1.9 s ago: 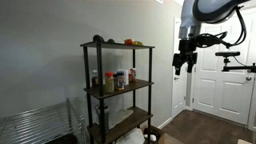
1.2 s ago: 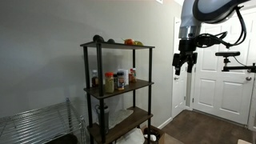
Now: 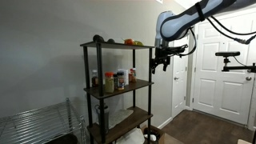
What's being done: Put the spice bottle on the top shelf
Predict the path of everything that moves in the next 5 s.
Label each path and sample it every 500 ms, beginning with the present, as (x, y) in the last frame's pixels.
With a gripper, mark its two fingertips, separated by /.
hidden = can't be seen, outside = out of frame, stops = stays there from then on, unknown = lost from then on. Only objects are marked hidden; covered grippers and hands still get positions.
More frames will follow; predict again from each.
gripper: (164, 71)/(154, 73) (163, 72)/(153, 74) (164, 72)/(154, 74) (164, 72)/(154, 74) (162, 73)/(152, 74) (154, 78)/(144, 80) (148, 82)/(139, 85) (148, 82)/(139, 86) (145, 84)/(136, 88) (137, 88)/(126, 90) (130, 85)/(120, 85)

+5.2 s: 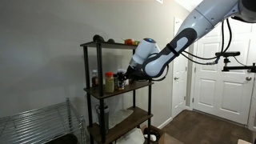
black-capped spice bottle: (120, 81) (120, 81) (120, 81) (120, 81) (120, 81) (120, 81) (120, 81) (120, 81) (120, 81) (119, 79) (124, 72)
gripper: (130, 84)/(120, 84) (130, 83)/(120, 84) (130, 83)/(120, 84) (125, 78)/(116, 79) (124, 78)/(115, 78) (124, 79)/(115, 79) (124, 79)/(115, 79) (124, 78)/(116, 79) (122, 79)/(117, 79) (120, 75)/(115, 75) (126, 71)/(121, 70)

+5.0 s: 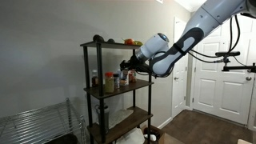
black-capped spice bottle: (124, 72) (129, 70) (130, 71) (130, 69) (133, 62) (134, 54) (133, 43) (129, 31) (124, 31) (120, 32) (121, 34)
gripper: (126, 71)/(121, 70) (131, 69)/(126, 68) (131, 70)/(126, 69) (132, 71)/(126, 69) (135, 64)/(130, 64) (136, 50)/(131, 50) (135, 38)/(130, 37) (131, 26)/(125, 25) (126, 26)/(120, 24) (123, 29)/(116, 27) (124, 32)/(117, 30)

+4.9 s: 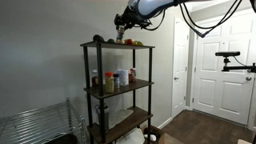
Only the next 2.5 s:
gripper: (123, 31)/(117, 29) (124, 32)/(118, 31) (123, 33)/(117, 31) (125, 34)/(116, 31) (126, 33)/(115, 31) (130, 34)/(119, 31)

